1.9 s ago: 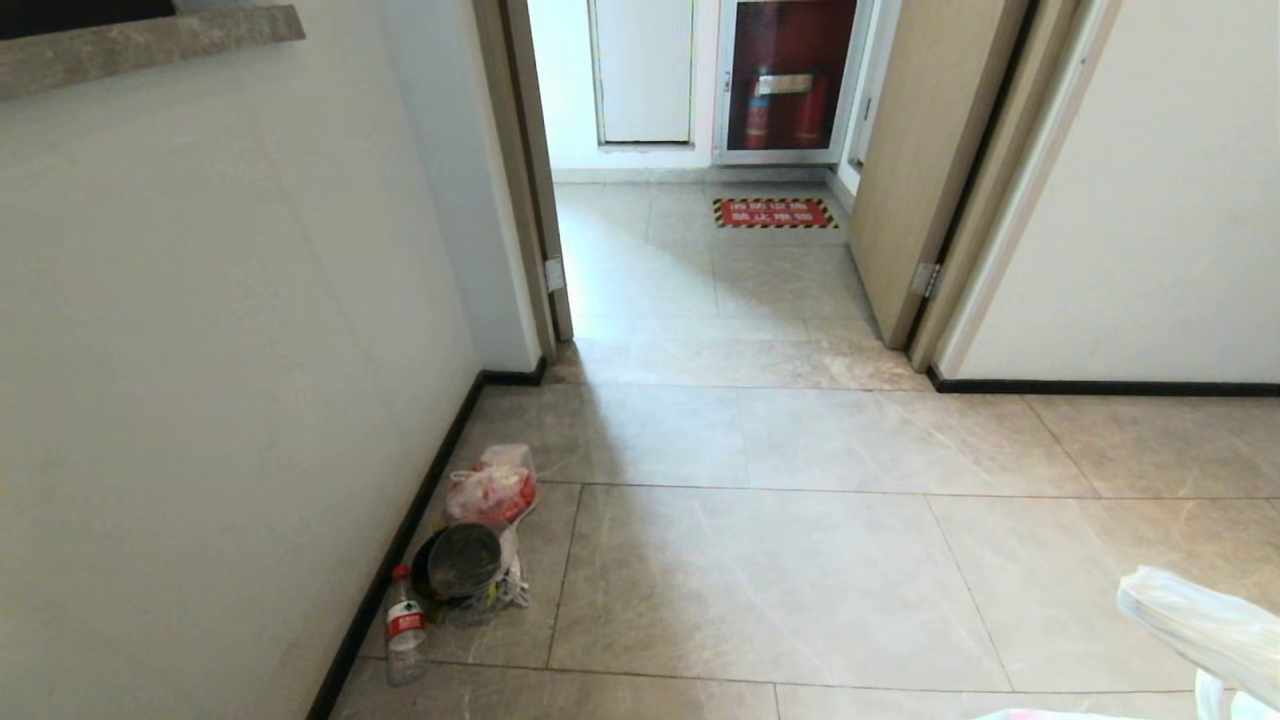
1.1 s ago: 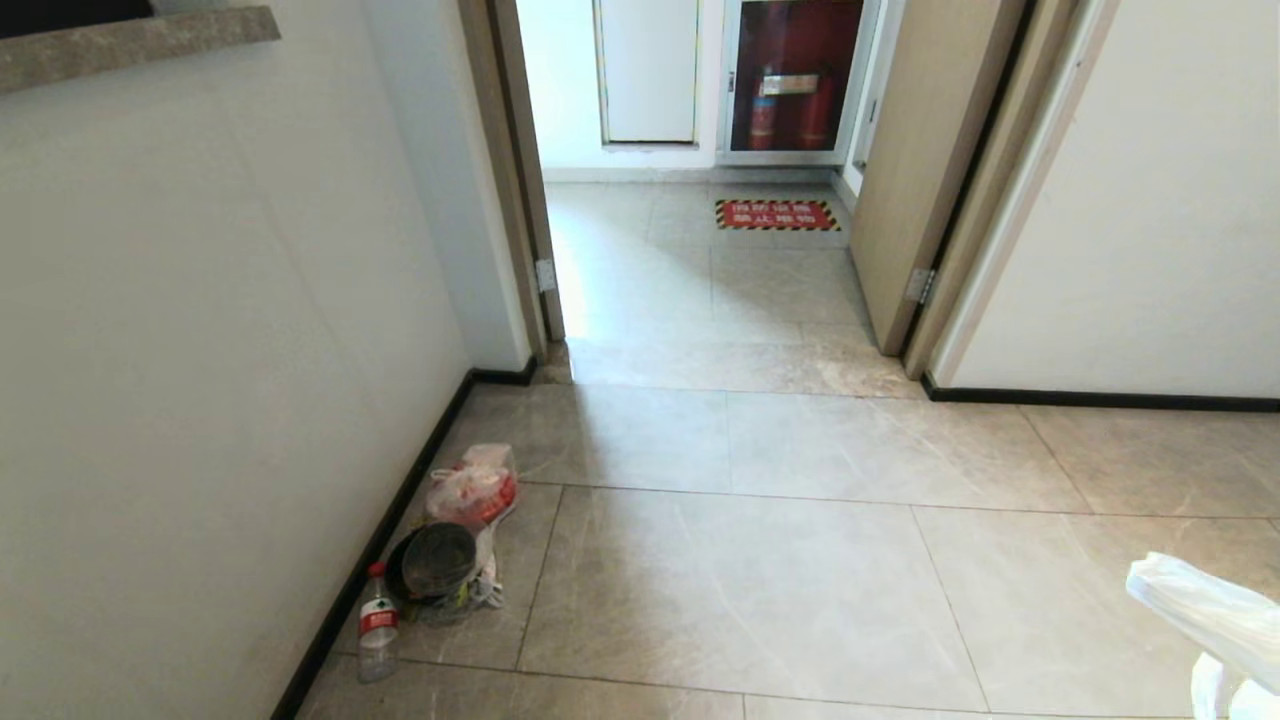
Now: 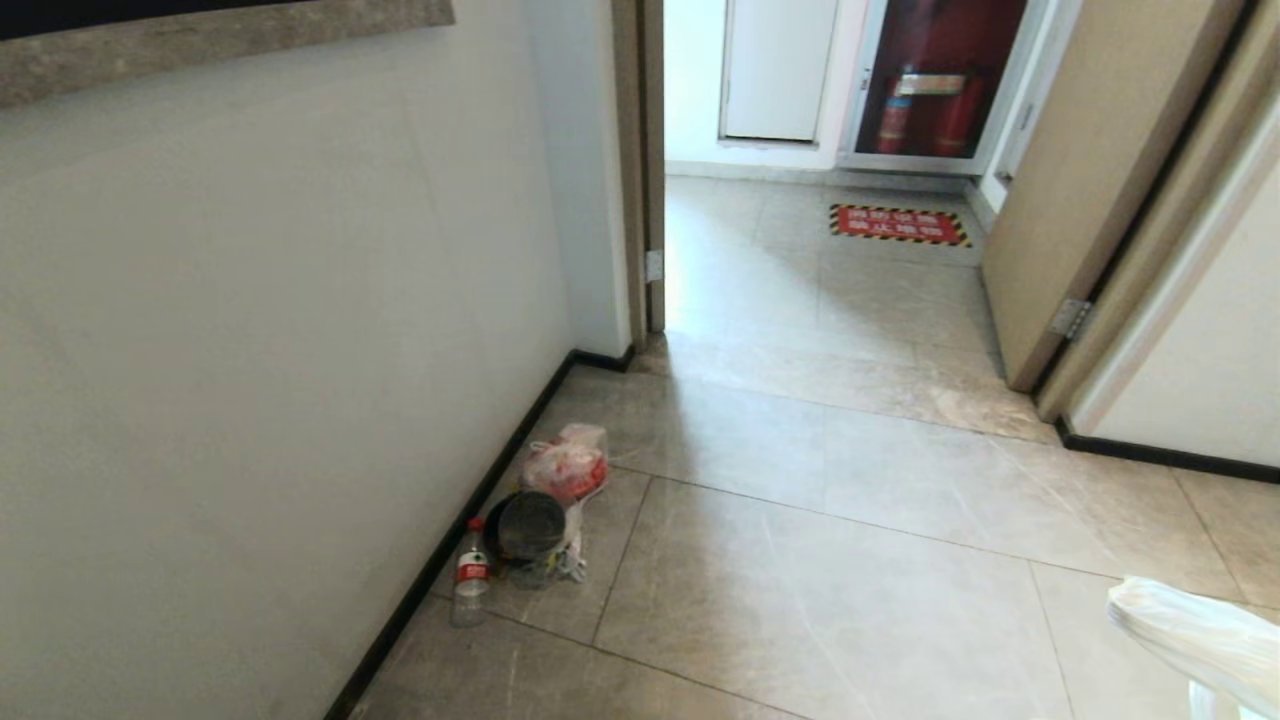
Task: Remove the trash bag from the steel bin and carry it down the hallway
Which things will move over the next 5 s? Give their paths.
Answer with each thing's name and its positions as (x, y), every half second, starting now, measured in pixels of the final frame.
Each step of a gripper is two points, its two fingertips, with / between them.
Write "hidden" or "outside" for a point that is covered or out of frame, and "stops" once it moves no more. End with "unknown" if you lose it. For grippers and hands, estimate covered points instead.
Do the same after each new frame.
white plastic trash bag with green print: (1204, 656) (1208, 646) (1210, 646) (1208, 647) (1210, 644) (1213, 641) (1209, 648) (1195, 653) (1183, 665) (1189, 666) (1130, 639)

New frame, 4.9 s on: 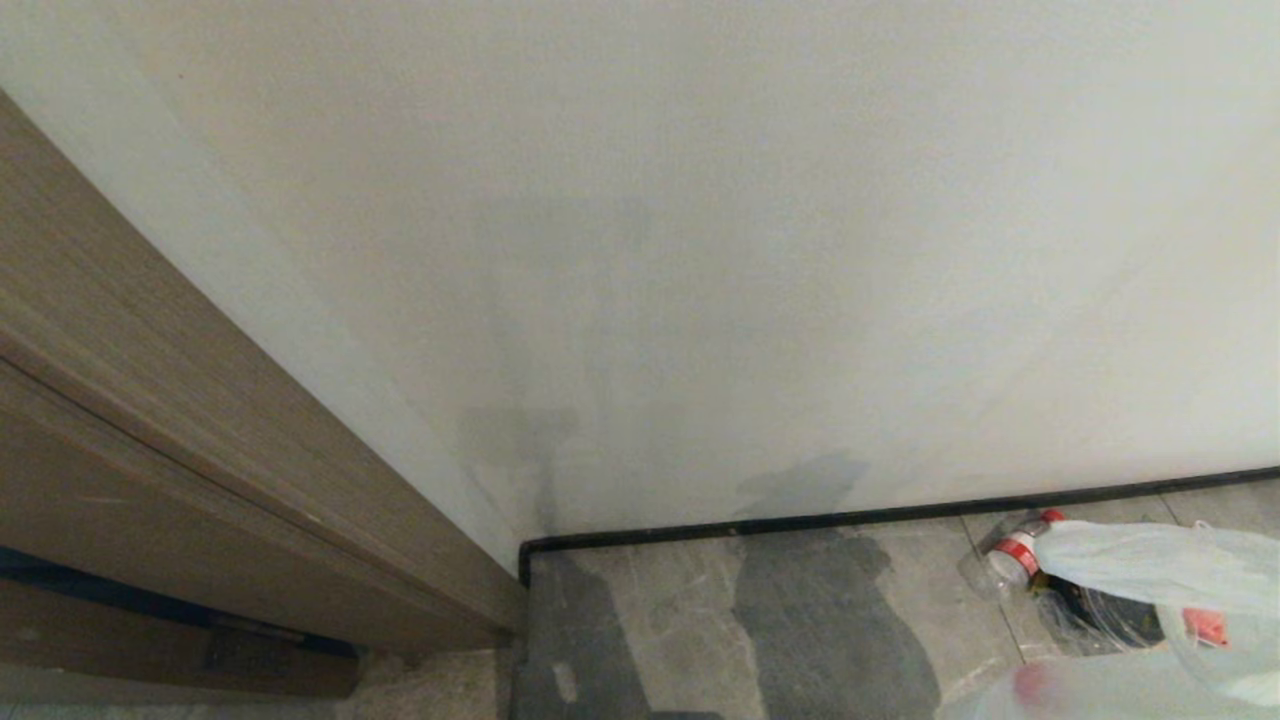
white plastic trash bag with green print: (1142, 640) (1054, 633) (954, 628) (877, 610) (811, 584) stops
robot's right gripper: outside (1127, 588)/(1130, 586) (1000, 573)/(1002, 571) (944, 585)/(961, 561) (910, 576)/(960, 523) (1099, 582)/(1115, 573) outside outside outside stops

